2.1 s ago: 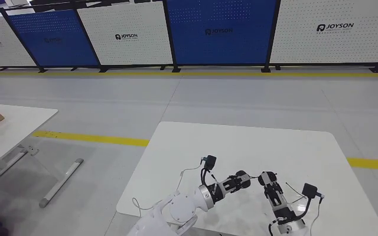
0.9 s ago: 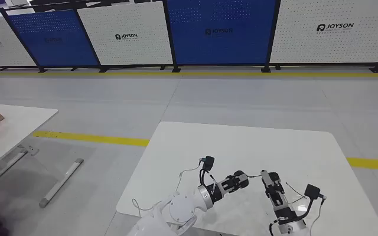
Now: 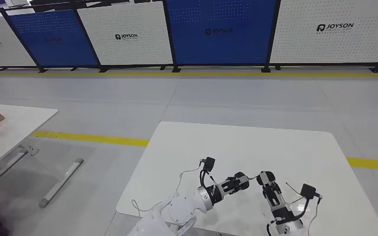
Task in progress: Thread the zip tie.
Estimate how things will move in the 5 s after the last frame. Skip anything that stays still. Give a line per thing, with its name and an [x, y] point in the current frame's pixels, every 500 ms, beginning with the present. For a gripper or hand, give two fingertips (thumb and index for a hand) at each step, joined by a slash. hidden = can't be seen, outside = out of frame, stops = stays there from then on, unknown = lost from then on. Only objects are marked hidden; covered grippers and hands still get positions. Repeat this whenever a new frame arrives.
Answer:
black zip tie: [261, 175] [262, 175] [261, 175] [261, 175] [260, 172] [257, 166] [258, 166] [260, 167] [261, 169] [264, 174] [265, 174]
black zip tie: [241, 178] [240, 176] [240, 175] [240, 174] [239, 172] [237, 168] [238, 168] [239, 169] [241, 171] [243, 174] [243, 175]
robot's left gripper: [249, 176]/[249, 176] [247, 175]/[248, 174] [245, 173]/[246, 172] [246, 173]/[246, 173] [242, 167]/[243, 166] [241, 164]/[241, 164] [241, 165]/[241, 164] [242, 166]/[242, 165] [245, 168]/[245, 168] [248, 171]/[248, 171] [249, 172]/[249, 172]
robot's right gripper: [261, 171]/[261, 171] [263, 171]/[263, 171] [264, 171]/[264, 171] [260, 171]/[261, 171] [263, 172]/[270, 176] [258, 172]/[272, 177] [247, 176]/[267, 179] [243, 178]/[264, 178] [241, 177]/[258, 177] [246, 174]/[250, 174] [245, 175]/[250, 174]

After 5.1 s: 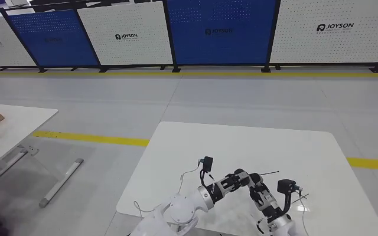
black zip tie: [265, 174] [265, 175] [264, 176] [258, 177] [256, 177] [258, 176] [260, 176] [262, 175] [262, 175] [262, 174] [262, 170]
robot's right gripper: [244, 175]/[249, 174] [247, 174]/[250, 174] [247, 174]/[248, 174] [243, 177]/[243, 177] [242, 177]/[242, 177] [243, 176]/[244, 176] [244, 177]/[244, 177] [247, 175]/[248, 175] [247, 175]/[248, 175] [246, 174]/[247, 174] [243, 176]/[253, 175]

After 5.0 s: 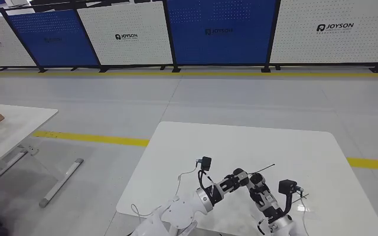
black zip tie: [262, 170] [261, 171] [262, 174] [261, 175] [259, 174] [254, 173] [252, 171] [251, 168] [253, 169] [257, 172] [259, 175]
robot's right gripper: [243, 176]/[253, 175] [261, 174]/[266, 174] [263, 172]/[264, 172] [263, 172]/[263, 172] [261, 173]/[261, 173] [260, 173]/[261, 173] [259, 179]/[274, 179] [251, 182]/[276, 179] [247, 184]/[274, 179] [246, 183]/[273, 177] [248, 180]/[261, 176]

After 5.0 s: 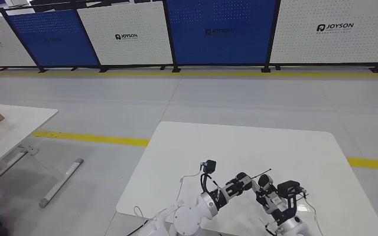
robot's right gripper: [248, 180]/[261, 176] [249, 179]/[258, 176] [250, 179]/[254, 177] [251, 179]/[251, 179] [249, 180]/[249, 180] [252, 179]/[254, 179] [262, 179]/[275, 176] [262, 176]/[271, 174] [266, 174]/[267, 174] [266, 175]/[266, 175] [264, 176]/[264, 176]

